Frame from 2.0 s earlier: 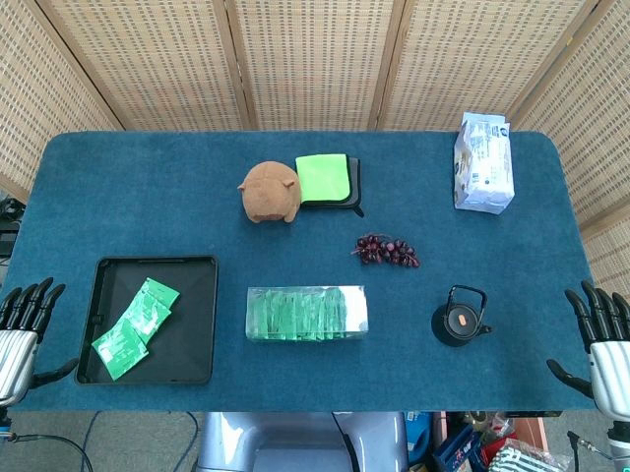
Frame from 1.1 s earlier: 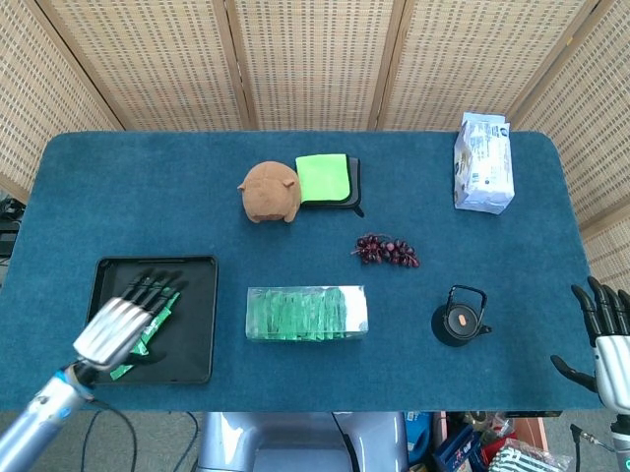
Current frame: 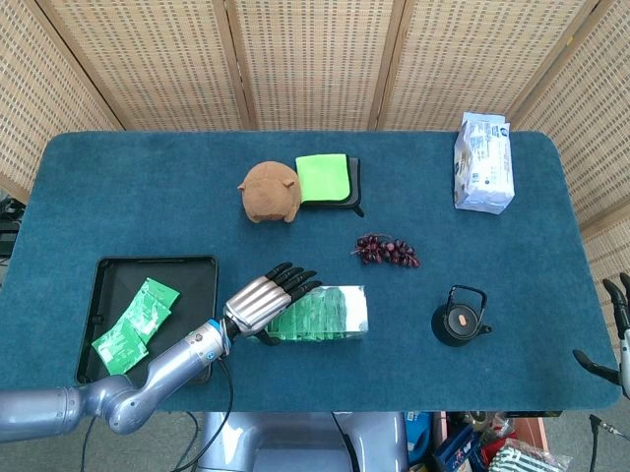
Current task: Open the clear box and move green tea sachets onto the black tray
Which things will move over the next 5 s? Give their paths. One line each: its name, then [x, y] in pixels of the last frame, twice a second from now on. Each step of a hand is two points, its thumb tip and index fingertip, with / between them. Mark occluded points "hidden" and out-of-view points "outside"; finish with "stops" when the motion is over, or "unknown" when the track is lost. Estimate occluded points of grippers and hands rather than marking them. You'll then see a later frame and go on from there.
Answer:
clear plastic box with hinged lid: [307, 313] [307, 312] [307, 312] [308, 310] [309, 305] [309, 300] [309, 301] [308, 299] [308, 290] stops
left robot hand: [278, 342]/[321, 283] [283, 336]/[325, 277] [286, 335]/[326, 280] [289, 309]/[322, 264] [282, 282]/[311, 235] [276, 272]/[296, 242] [279, 276]/[291, 257] [278, 271]/[287, 259] [278, 260]/[291, 239] [283, 266]/[303, 233] [291, 295]/[314, 272]

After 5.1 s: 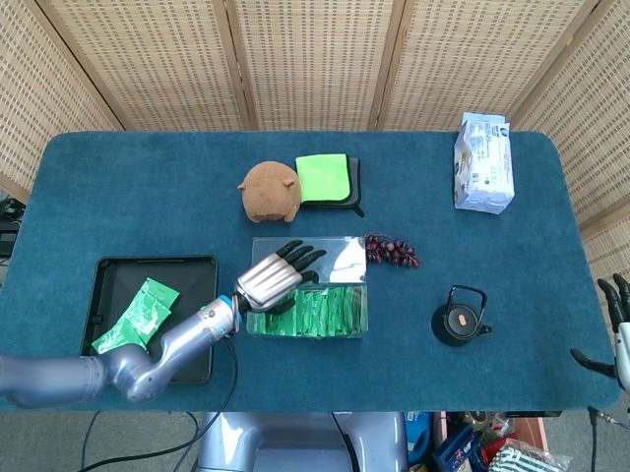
small stack of green tea sachets: [319, 314] [319, 314] [319, 314] [319, 314] [316, 314] [314, 314] [314, 312] [313, 305] [306, 294] [288, 281] [188, 279]
left robot hand: [293, 302]/[316, 281] [310, 308]/[331, 291] [318, 310]/[336, 296] [315, 310]/[329, 299] [311, 309]/[322, 299] [308, 310]/[317, 300] [308, 305]/[317, 296] [305, 300]/[310, 293] [295, 292]/[300, 285] [273, 283]/[279, 274] [171, 288]/[178, 278]
right robot hand: [571, 350]/[598, 280] [575, 350]/[604, 279] [577, 349]/[608, 279] [578, 349]/[608, 279] [577, 349]/[607, 279] [577, 349]/[607, 279] [576, 349]/[607, 279] [574, 350]/[602, 280] [570, 352]/[597, 282] [568, 354]/[595, 283] [561, 356]/[583, 285]

